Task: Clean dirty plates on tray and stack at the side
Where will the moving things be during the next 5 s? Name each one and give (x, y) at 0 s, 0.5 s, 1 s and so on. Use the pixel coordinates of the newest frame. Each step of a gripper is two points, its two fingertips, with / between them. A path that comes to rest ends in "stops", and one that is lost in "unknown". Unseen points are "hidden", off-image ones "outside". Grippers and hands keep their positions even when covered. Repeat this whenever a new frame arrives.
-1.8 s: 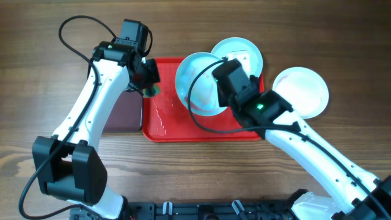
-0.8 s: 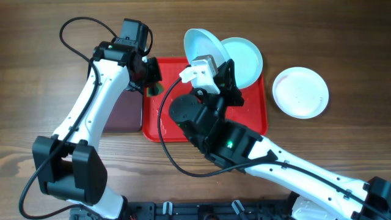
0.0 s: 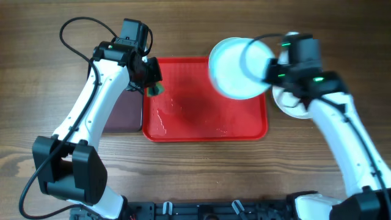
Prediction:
light blue plate: (241, 70) (304, 78) (301, 92) stops
mint green plate: (236, 63) (236, 63) (236, 63) (235, 63) (234, 64) (231, 67) (214, 82) (197, 98) (194, 88) (192, 91) (191, 94)
green and yellow sponge: (155, 89) (155, 87) (155, 86) (156, 86) (157, 85) (158, 85) (158, 85) (158, 85) (158, 85) (163, 88) (168, 92)
robot's left gripper: (152, 81)/(152, 81) (152, 78)/(153, 78) (153, 78)/(153, 77) (154, 80)/(154, 79) (155, 77)/(155, 77) (155, 77)/(155, 77) (155, 77)/(155, 77) (155, 77)/(155, 77) (155, 77)/(155, 77) (155, 76)/(155, 76) (159, 76)/(159, 76)
robot's right gripper: (276, 70)/(277, 70) (331, 93)/(331, 93) (308, 90)/(316, 96) (247, 72)/(257, 77) (250, 83)/(252, 84) (250, 84)/(251, 85) (227, 103)/(228, 104) (210, 78)/(224, 75) (219, 88)/(219, 88) (216, 85)/(222, 86) (217, 92)/(218, 92)

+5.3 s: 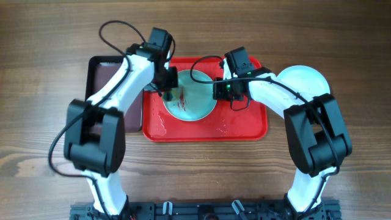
mint green plate: (190, 95) (191, 95) (190, 94) (187, 93) (188, 94) (186, 99) (187, 106) (190, 102) (191, 92) (180, 101) (186, 100)
green and yellow sponge: (172, 94) (178, 101) (191, 99) (183, 91) (198, 90) (186, 94) (175, 114) (201, 111) (208, 87) (166, 98) (186, 109)
robot's left gripper: (168, 87)/(168, 87) (174, 97)/(174, 97) (194, 92)/(194, 92) (176, 91)/(176, 91) (203, 101)/(203, 101) (176, 90)/(176, 90) (173, 112)/(173, 112) (205, 104)/(205, 104) (203, 84)/(203, 84) (161, 95)/(161, 95) (188, 107)/(188, 107)
robot's right gripper: (215, 94)/(215, 94) (214, 94)/(214, 94) (215, 93)/(215, 93) (212, 94)/(212, 94) (213, 94)/(213, 94) (210, 95)/(210, 95) (210, 96)/(210, 96) (213, 94)/(213, 94) (215, 91)/(215, 91) (206, 96)/(206, 96) (210, 95)/(210, 95)

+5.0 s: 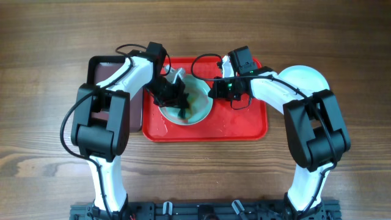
mint green plate: (186, 100) (185, 96) (183, 97) (186, 96) (186, 96) (185, 95) (186, 94) (205, 85) (231, 78) (237, 68) (240, 66)
green and yellow sponge: (186, 109) (174, 100) (166, 103) (170, 101) (168, 95) (165, 89) (157, 76) (157, 75) (168, 78) (172, 79) (172, 79)
robot's left gripper: (188, 107)/(188, 107) (184, 96)/(184, 96) (157, 98)/(157, 98) (195, 99)/(196, 99) (200, 87)/(200, 87) (161, 90)/(161, 90) (150, 64)/(150, 64) (153, 67)/(153, 67) (170, 70)/(170, 70) stops
robot's right gripper: (210, 95)/(210, 95) (211, 95)/(211, 95) (205, 96)/(206, 96) (212, 93)/(212, 94) (212, 94)/(212, 94) (209, 95)/(209, 95) (207, 89)/(211, 89) (229, 91)/(229, 91) (262, 80)/(263, 80) (257, 73)/(257, 73) (258, 72)/(258, 72)

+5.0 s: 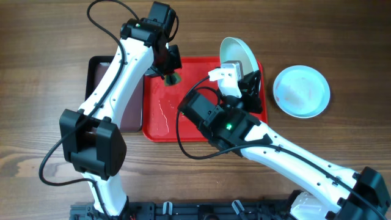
mint green plate: (240, 66) (219, 70) (253, 74) (277, 81) (298, 89) (302, 90) stops
green and yellow sponge: (172, 79) (172, 78) (172, 79) (172, 79) (172, 78) (143, 82) (128, 87) (128, 92) stops
robot's left gripper: (170, 70)/(170, 70) (170, 70)/(170, 70) (170, 70)/(170, 70) (170, 70)/(170, 70) (170, 70)/(170, 70) (145, 75)/(145, 75) (123, 76)/(123, 76) (115, 96)/(141, 92) (89, 60)/(124, 55) stops
robot's right gripper: (258, 72)/(258, 72) (243, 73)/(243, 73) (274, 80)/(275, 80) (332, 103)/(332, 103) (324, 100)/(329, 105) (271, 88)/(286, 93) (253, 90)/(273, 94) (254, 90)/(274, 93) (267, 76)/(292, 79) (287, 83)/(312, 97) (287, 96)/(320, 95)

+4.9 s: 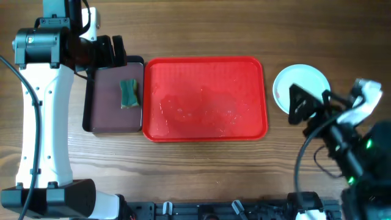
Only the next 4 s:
robot's left gripper: (88, 60)/(124, 55) (88, 60)/(124, 55) (88, 60)/(124, 55) (89, 59)/(126, 55) (98, 85)/(134, 88) (106, 114)/(139, 117) stops
robot's right gripper: (292, 86)/(323, 91) (267, 114)/(299, 106) (264, 117)/(294, 110) stops

